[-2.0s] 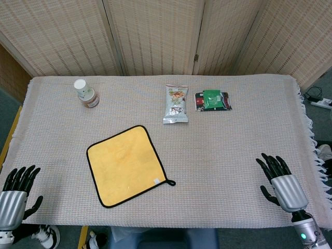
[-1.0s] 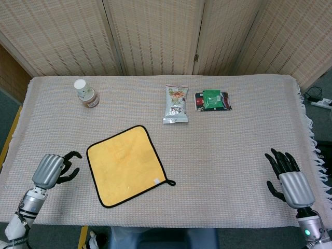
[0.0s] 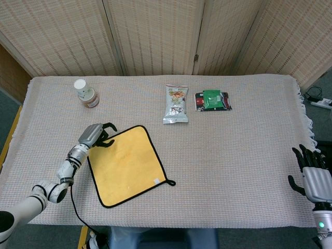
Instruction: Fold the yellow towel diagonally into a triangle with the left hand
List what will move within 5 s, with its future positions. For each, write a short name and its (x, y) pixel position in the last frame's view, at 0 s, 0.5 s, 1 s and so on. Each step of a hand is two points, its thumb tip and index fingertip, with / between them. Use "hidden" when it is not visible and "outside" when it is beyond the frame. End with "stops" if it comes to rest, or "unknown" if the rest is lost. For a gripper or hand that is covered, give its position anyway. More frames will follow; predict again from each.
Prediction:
yellow towel with dark backing: (126, 166) (126, 166) (126, 166) (126, 166) (126, 166) (126, 166) (126, 166) (126, 166) (126, 167) (126, 169) (124, 177)
left robot hand: (114, 140)/(117, 131) (120, 135)/(122, 127) (124, 136)/(127, 128) (125, 137)/(128, 129) (121, 136)/(122, 128) (120, 137)/(121, 132) (119, 137)/(119, 133) (117, 138)/(119, 132) (117, 141)/(117, 139) (115, 148)/(114, 146) (103, 168)/(102, 166)
right robot hand: (289, 176)/(293, 148) (298, 178)/(303, 150) (304, 179)/(310, 151) (310, 181)/(318, 153) (311, 181)/(319, 153) (310, 181)/(318, 153) (309, 181)/(316, 152) (307, 180)/(314, 151) (306, 181)/(313, 152) (299, 183)/(304, 154) (292, 186)/(295, 157)

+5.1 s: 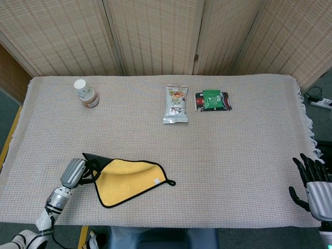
left robot hand: (100, 173)/(99, 171) (96, 189)/(94, 178) (91, 181)/(92, 170) (104, 173)/(110, 161) (114, 169)/(119, 160) (112, 172)/(115, 165) (112, 173)/(115, 167) (112, 173)/(115, 167) (113, 176)/(114, 173) (111, 184)/(112, 181) (106, 202)/(109, 195)
right robot hand: (290, 187)/(293, 158) (290, 187)/(293, 158) (288, 187)/(291, 159) (291, 187)/(294, 158) (298, 188)/(303, 159) (295, 189)/(299, 160) (296, 190)/(300, 161) (297, 190)/(301, 161) (298, 191)/(303, 162) (297, 192)/(301, 163) (294, 193)/(298, 164)

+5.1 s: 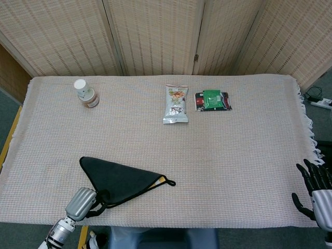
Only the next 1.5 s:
left robot hand: (105, 205)/(109, 198) (102, 205)/(104, 197) (89, 183)/(93, 167) (45, 186)/(38, 157)
right robot hand: (294, 193)/(297, 164) (292, 193)/(295, 164) (287, 192)/(289, 163) (271, 187)/(269, 159)

